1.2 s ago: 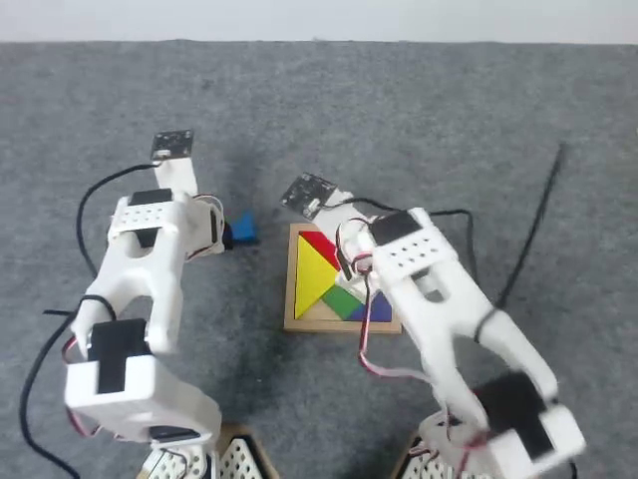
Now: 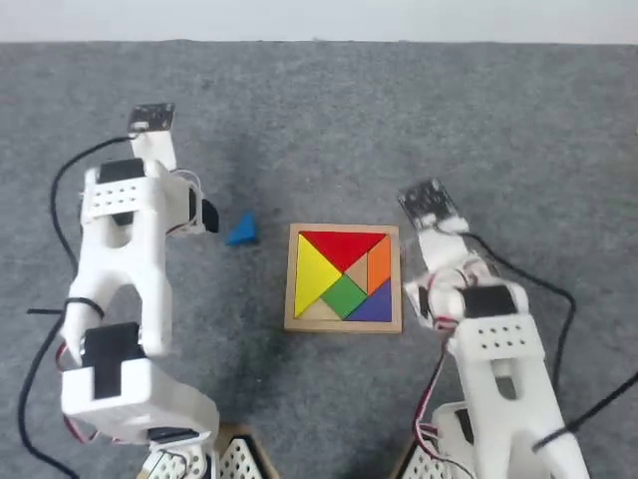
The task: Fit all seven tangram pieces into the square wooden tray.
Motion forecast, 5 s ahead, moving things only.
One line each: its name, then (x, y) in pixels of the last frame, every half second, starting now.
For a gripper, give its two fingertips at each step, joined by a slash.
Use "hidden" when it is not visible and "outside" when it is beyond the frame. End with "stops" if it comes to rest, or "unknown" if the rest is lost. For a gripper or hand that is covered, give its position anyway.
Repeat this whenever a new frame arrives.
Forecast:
blue triangle tangram piece: (242, 232) (241, 232) (240, 232) (242, 230) (247, 227) (251, 224) (258, 222) (266, 220) (266, 214) (266, 201) (266, 187)
left gripper: (215, 232)/(170, 228) (231, 236)/(190, 228) (246, 240)/(210, 228) (258, 241)/(224, 225) (268, 239)/(233, 221) (278, 237)/(242, 217) (274, 231)/(246, 209) (265, 233)/(252, 205) (265, 237)/(258, 205) (266, 219)/(259, 192) (266, 200)/(260, 179)
right gripper: (427, 299)/(446, 280) (431, 306)/(449, 287) (435, 312)/(452, 294) stops

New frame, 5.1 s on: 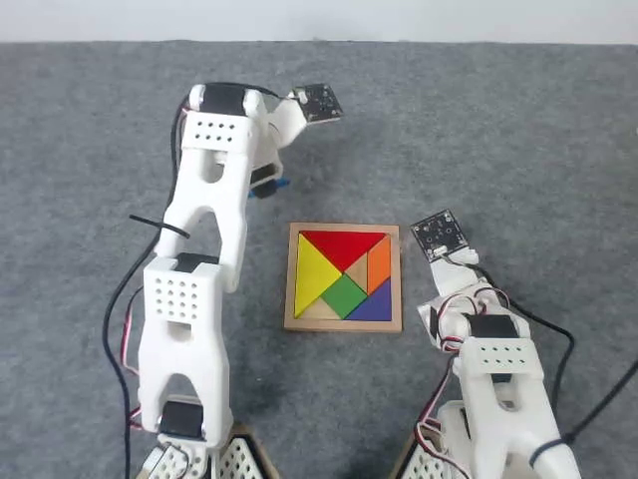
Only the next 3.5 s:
blue triangle tangram piece: (266, 185) (287, 234) (308, 283) (320, 312) stops
left gripper: (266, 197)/(260, 177) (286, 250)/(282, 225) (305, 303)/(304, 274) (313, 323)/(307, 297) (305, 296)/(282, 281) (296, 269)/(257, 265) (289, 272)/(242, 272) (283, 303)/(241, 291)
right gripper: (436, 316)/(453, 298) (436, 316)/(453, 298) (436, 316)/(453, 298) (439, 313)/(456, 297) (446, 305)/(465, 292) (454, 297)/(474, 288) stops

